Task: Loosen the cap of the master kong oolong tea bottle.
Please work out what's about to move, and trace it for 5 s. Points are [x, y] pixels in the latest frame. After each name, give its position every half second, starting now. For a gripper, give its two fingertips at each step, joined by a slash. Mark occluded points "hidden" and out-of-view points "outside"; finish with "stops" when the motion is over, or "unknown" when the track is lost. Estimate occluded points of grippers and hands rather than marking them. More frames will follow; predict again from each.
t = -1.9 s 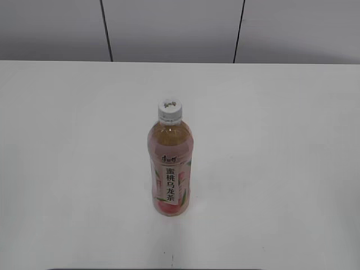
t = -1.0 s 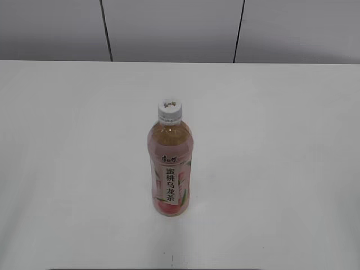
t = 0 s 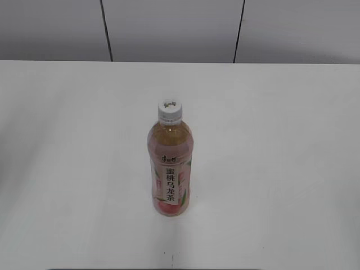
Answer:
robot's left gripper: outside outside outside/[23, 84] [9, 102]/[38, 105] [40, 106]/[66, 114] [79, 123]/[102, 142] [102, 145]/[120, 171] [125, 141]/[139, 170] [137, 129]/[153, 157] [150, 131]/[166, 160] [163, 126]/[178, 153]

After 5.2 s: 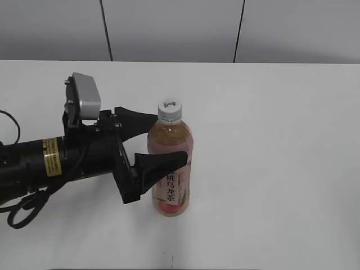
robot's left gripper: [167, 126]/[182, 152] [179, 131]/[193, 155] [179, 128]/[192, 149] stops
robot's right gripper: outside outside outside outside outside outside outside [334, 23]/[356, 13] [249, 37]/[271, 21] [187, 59]/[214, 51] [161, 97]/[189, 91]

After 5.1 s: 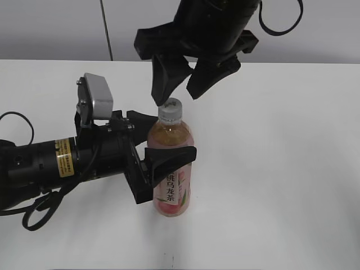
robot's right gripper: [160, 98]/[189, 93] [157, 105]/[186, 99] [157, 118]/[178, 110] [156, 115]/[180, 107] [160, 114]/[177, 107] [164, 115]/[174, 103] [170, 117]/[168, 100] [175, 115]/[163, 99] [179, 112]/[158, 102] stops

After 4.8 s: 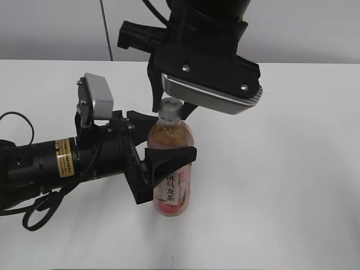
robot's right gripper: [178, 110]/[156, 105] [177, 113]/[156, 102] [178, 123]/[147, 95] [162, 121]/[152, 86] [142, 109]/[155, 79] [149, 106]/[168, 80] [151, 83]/[181, 66] [158, 115]/[188, 99] [156, 115]/[180, 103] [159, 114]/[177, 104] [161, 113]/[176, 105]

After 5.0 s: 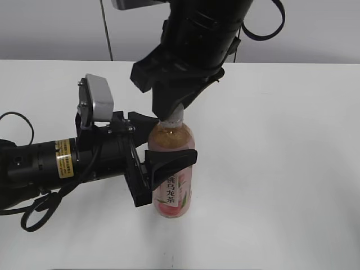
white bottle cap: [171, 110] [171, 110] [171, 110] [171, 110] [172, 110] [172, 109] [172, 109] [172, 108] [173, 108] [168, 93] [193, 79]
robot's right gripper: [161, 113]/[176, 105] [164, 115]/[173, 103] [170, 117]/[167, 101] [175, 117]/[161, 102] [178, 114]/[158, 104] [178, 112]/[157, 105] [178, 110]/[157, 107] [178, 109]/[157, 106] [178, 107]/[157, 105] [176, 95]/[154, 90] [203, 86]/[187, 72]

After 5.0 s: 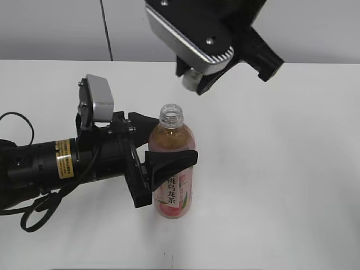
white bottle cap: [193, 79] hidden hidden [292, 157] [289, 169] [286, 179] stops
robot's left gripper: [182, 132]/[194, 153] [182, 132]/[194, 153] [182, 132]/[194, 153] [182, 132]/[194, 153] [182, 132]/[194, 153] [181, 131]/[193, 152] [181, 131]/[193, 152] [179, 129]/[195, 155] [179, 125]/[195, 152] [178, 101]/[195, 128] [172, 83]/[190, 111]
robot's right gripper: [203, 86]/[187, 72] [272, 62]/[273, 49] [305, 146]/[312, 136] [292, 162]/[302, 154] [280, 172]/[295, 161] [311, 175]/[337, 162] outside outside stops

